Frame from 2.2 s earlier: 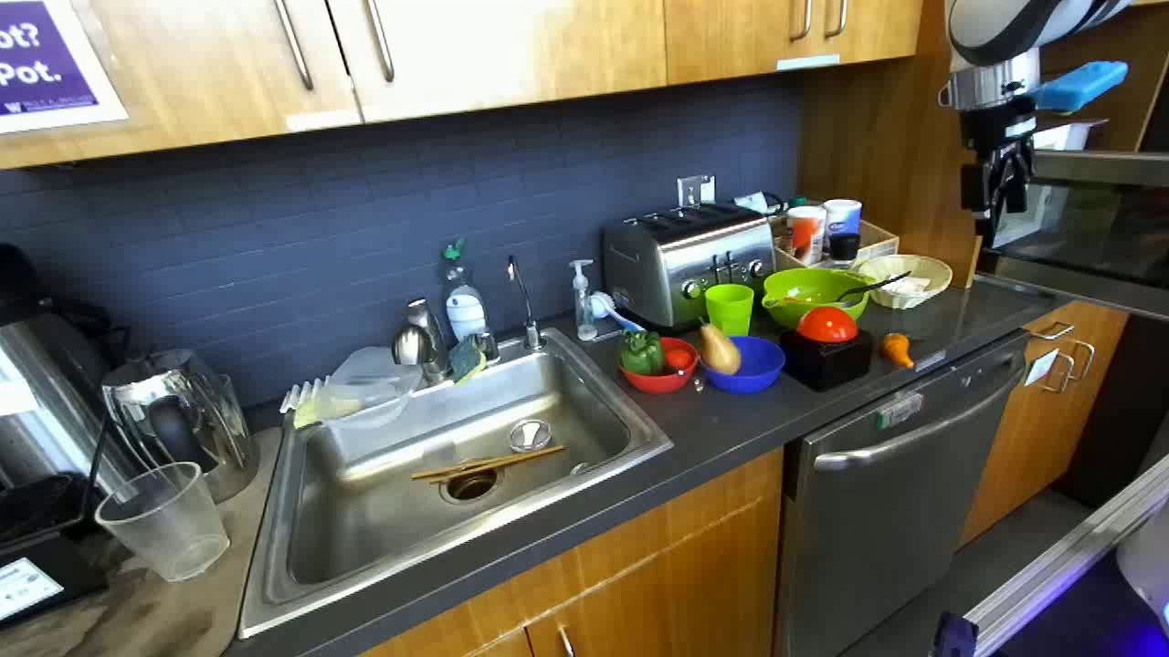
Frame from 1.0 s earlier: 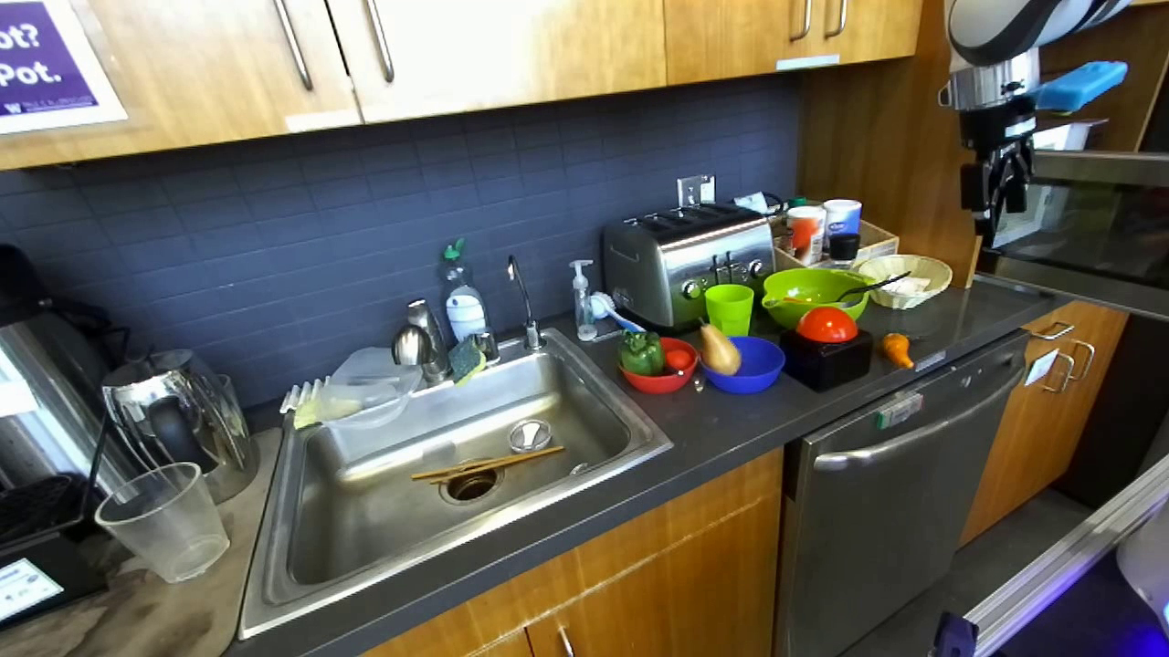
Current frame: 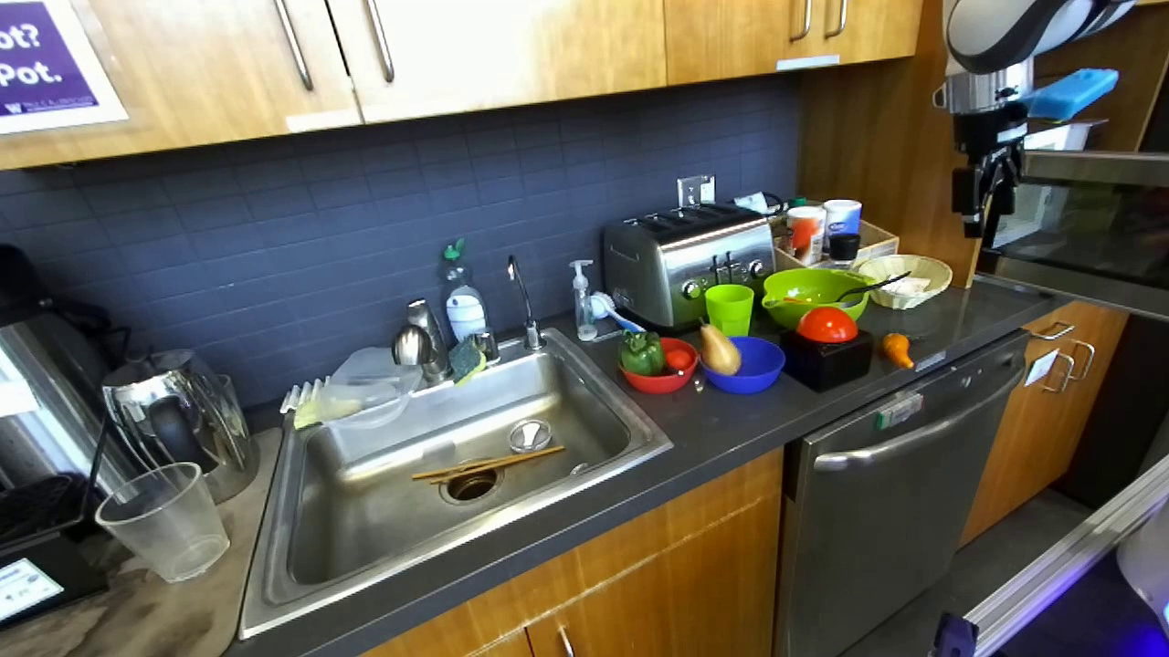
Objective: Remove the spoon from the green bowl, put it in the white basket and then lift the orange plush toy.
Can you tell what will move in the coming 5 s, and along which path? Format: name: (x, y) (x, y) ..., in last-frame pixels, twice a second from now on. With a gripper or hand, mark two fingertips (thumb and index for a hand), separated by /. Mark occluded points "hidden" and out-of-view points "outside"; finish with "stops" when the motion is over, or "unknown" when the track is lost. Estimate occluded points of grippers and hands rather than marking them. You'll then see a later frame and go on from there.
microwave door: (1092, 234) (1092, 234) (1093, 233) (1094, 231) (1100, 225) (1099, 215) (1066, 205) (1032, 196) stops
hand, grey sleeve on the left: outside outside outside outside outside outside outside (1087, 201)/(1074, 206) (1081, 184)/(1073, 189) stops
gripper: (1005, 215)/(977, 237) (976, 218)/(949, 240) (951, 228)/(925, 243) (917, 252)/(892, 260) (904, 261)/(879, 270) (904, 261)/(879, 271) (903, 257)/(879, 267) (903, 265)/(886, 279) (914, 267)/(909, 287) (907, 263)/(910, 285) (903, 272)/(913, 293)

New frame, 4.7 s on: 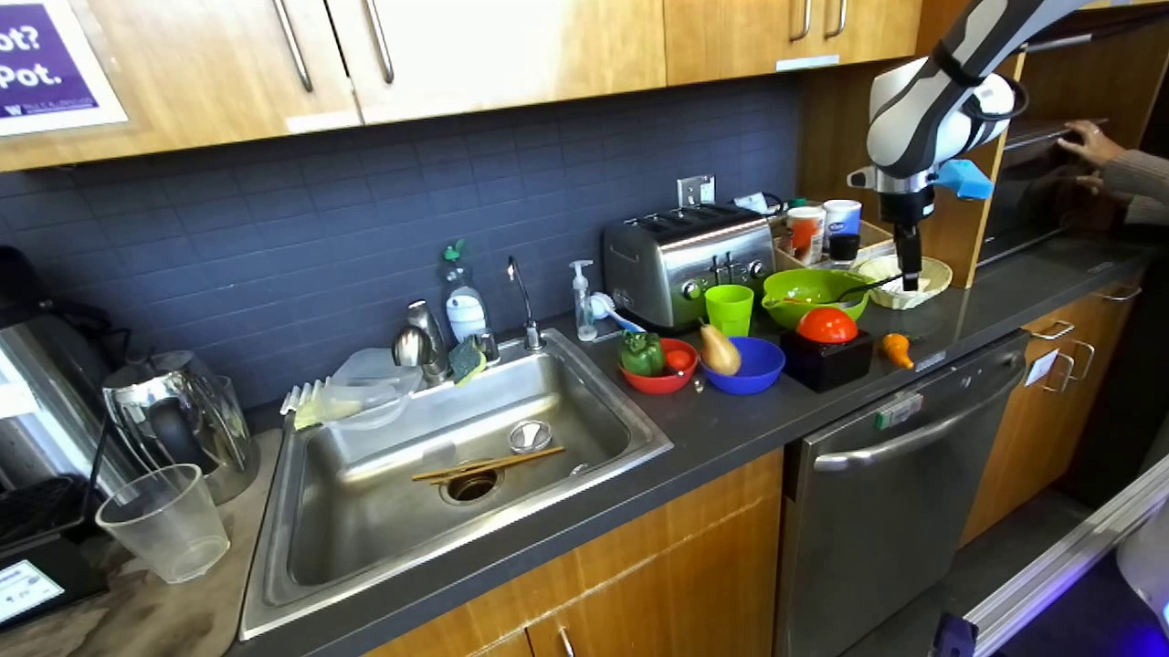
black spoon: (855, 292) (854, 292) (850, 294) (847, 295) (843, 289) (838, 284) (833, 274) (826, 262) (849, 241) (851, 239) (855, 224)
hand, grey sleeve on the left: (1079, 177)/(1072, 184) (1081, 175)/(1074, 183) (1081, 175)/(1074, 183) (1087, 179)/(1079, 186) (1113, 196)/(1104, 204) (1139, 213)/(1130, 222) outside outside outside outside outside
gripper: (906, 268)/(912, 289) (899, 273)/(909, 294) (892, 278)/(901, 295) (896, 287)/(899, 293) (897, 283)/(898, 284) (894, 277)/(894, 278) (877, 271)/(877, 272) (884, 248)/(884, 249) (913, 227)/(914, 228) (917, 227)/(917, 228) (918, 209)/(919, 211)

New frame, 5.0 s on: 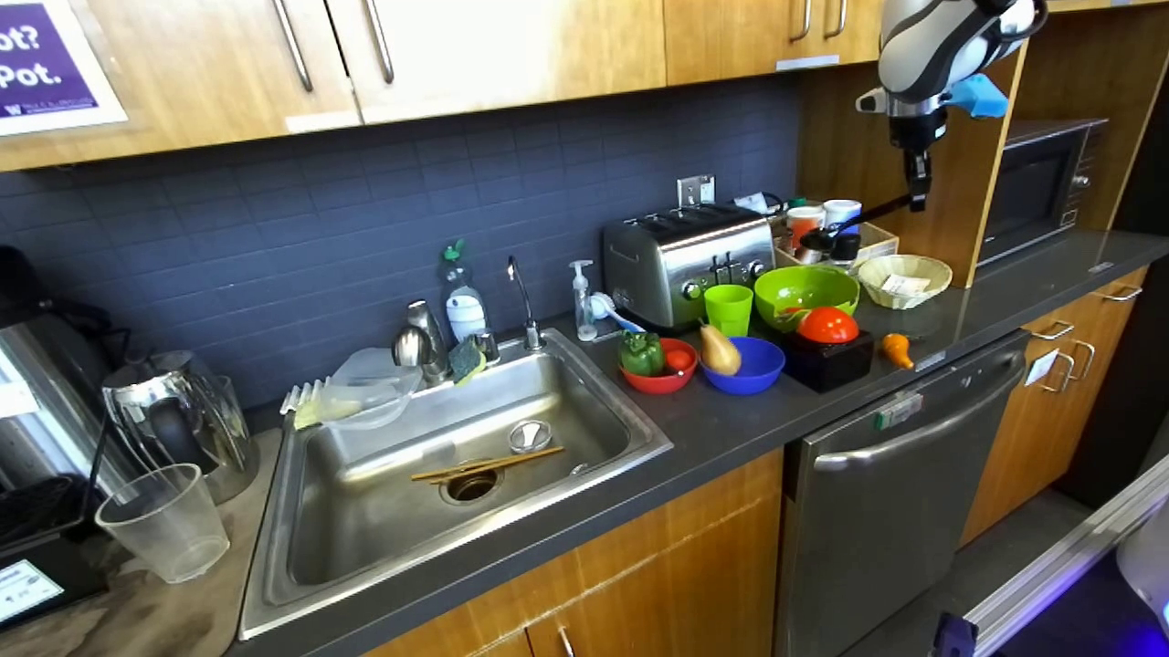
black spoon: (855, 224) (874, 211) (895, 203) (917, 207) (928, 217) (927, 228) (926, 240) (926, 247) (925, 252) (927, 278) (928, 288)
gripper: (918, 209)/(919, 211) (937, 193)/(937, 194) (962, 189)/(962, 190) (983, 195)/(983, 197) (990, 209)/(989, 211) (987, 231)/(986, 232) (986, 234)/(985, 235) (982, 235)/(981, 237) (979, 240)/(978, 241) (976, 239)/(970, 249) (982, 229)/(965, 254)

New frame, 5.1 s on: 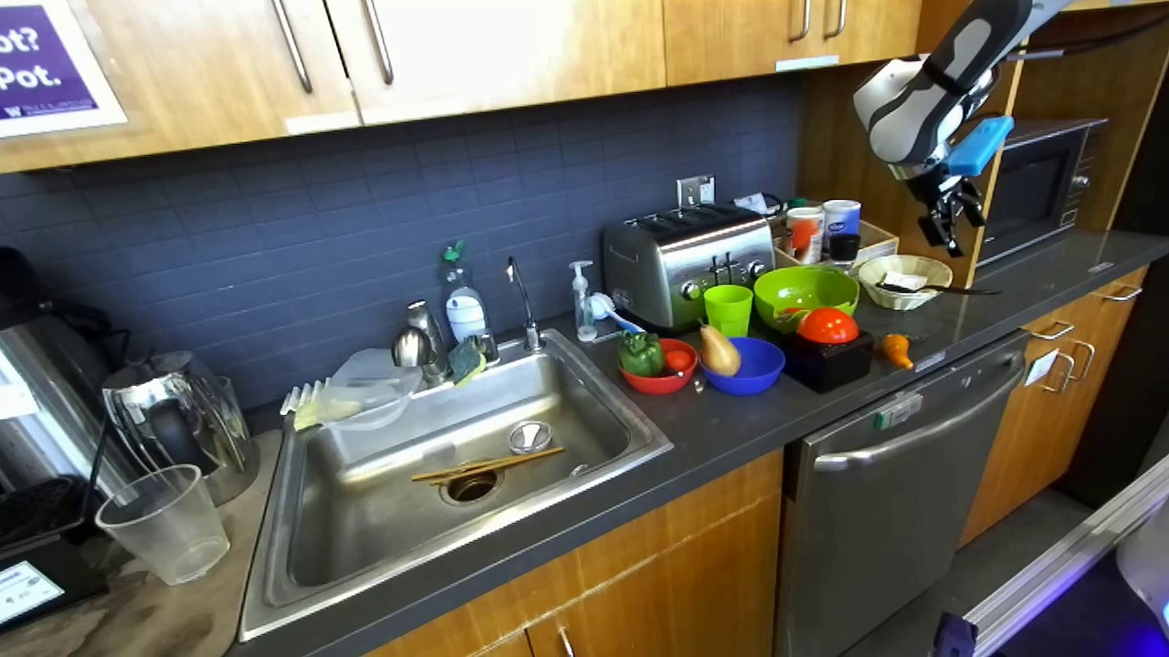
gripper: (981, 226)/(962, 254) (949, 223)/(932, 249) (918, 232)/(908, 253) (894, 247)/(893, 265) (885, 254)/(887, 274) (880, 255)/(882, 275) (872, 263)/(873, 273) (858, 281)/(858, 281) (841, 287)/(841, 287) (834, 297)/(834, 297) (833, 301)/(833, 302)

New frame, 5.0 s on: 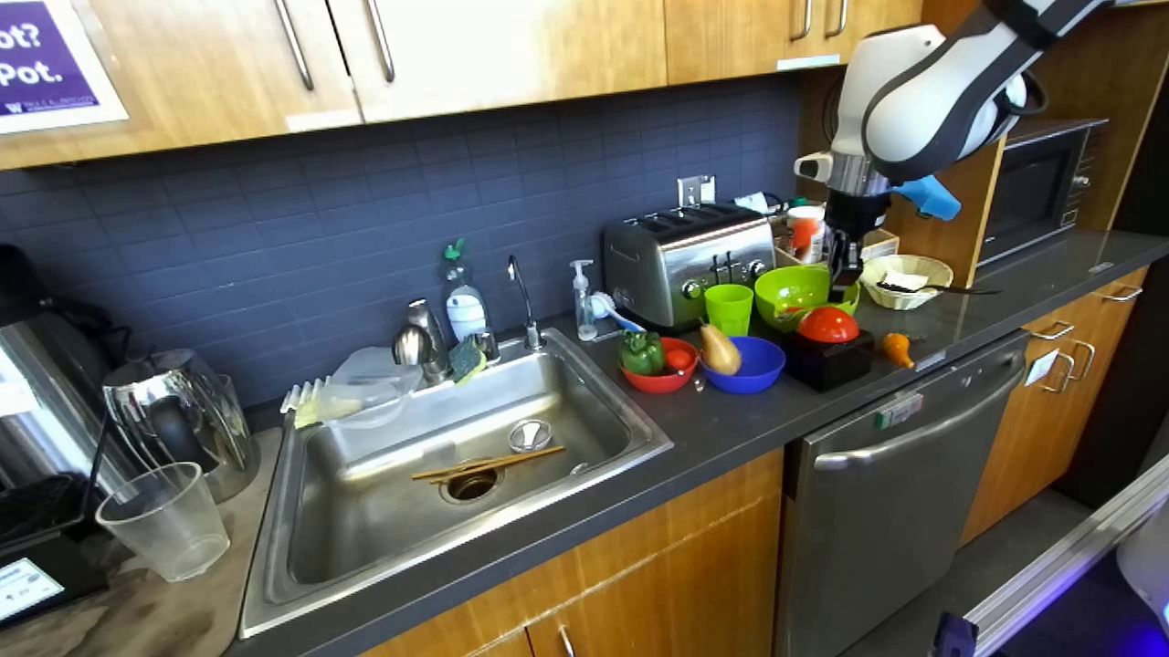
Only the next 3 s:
hand, red sleeve on the left: outside outside outside (367, 276)/(387, 263) (428, 292)/(441, 281) (397, 292)/(411, 290) (398, 291)/(410, 290)
hand, red sleeve on the right: outside outside outside outside (440, 446)/(459, 444) (434, 415)/(453, 411) (428, 411)/(447, 406)

